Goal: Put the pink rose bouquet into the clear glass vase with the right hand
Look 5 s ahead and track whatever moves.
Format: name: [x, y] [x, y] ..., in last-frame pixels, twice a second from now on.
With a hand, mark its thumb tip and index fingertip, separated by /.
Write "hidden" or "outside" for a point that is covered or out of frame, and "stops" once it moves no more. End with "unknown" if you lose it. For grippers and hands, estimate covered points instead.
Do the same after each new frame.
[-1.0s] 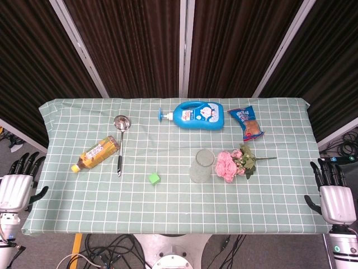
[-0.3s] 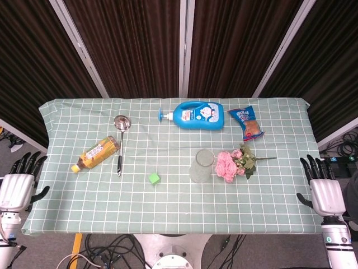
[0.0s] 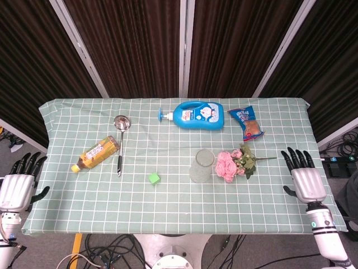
pink rose bouquet: [239, 164] [239, 164] [239, 164] [239, 164] [240, 163] [244, 156] [242, 138] [229, 132] [216, 137] [209, 142] [204, 151]
left robot hand: [49, 187]/[46, 157] [47, 187]/[45, 156] [44, 187]/[41, 157] [42, 188]/[40, 158] [41, 188]/[39, 158] [43, 188]/[40, 158] [45, 188]/[43, 157] [46, 188]/[44, 157] [45, 188]/[44, 158] [44, 189]/[42, 159] [42, 189]/[40, 159]
right robot hand: [284, 187]/[282, 151] [253, 179]/[244, 146] [237, 176]/[226, 147] [234, 174]/[223, 147] [235, 169]/[228, 152] [242, 161]/[234, 145] [245, 143]/[236, 124] [236, 137]/[225, 116] [222, 142]/[212, 122] [215, 148]/[205, 130] [210, 157]/[199, 139]

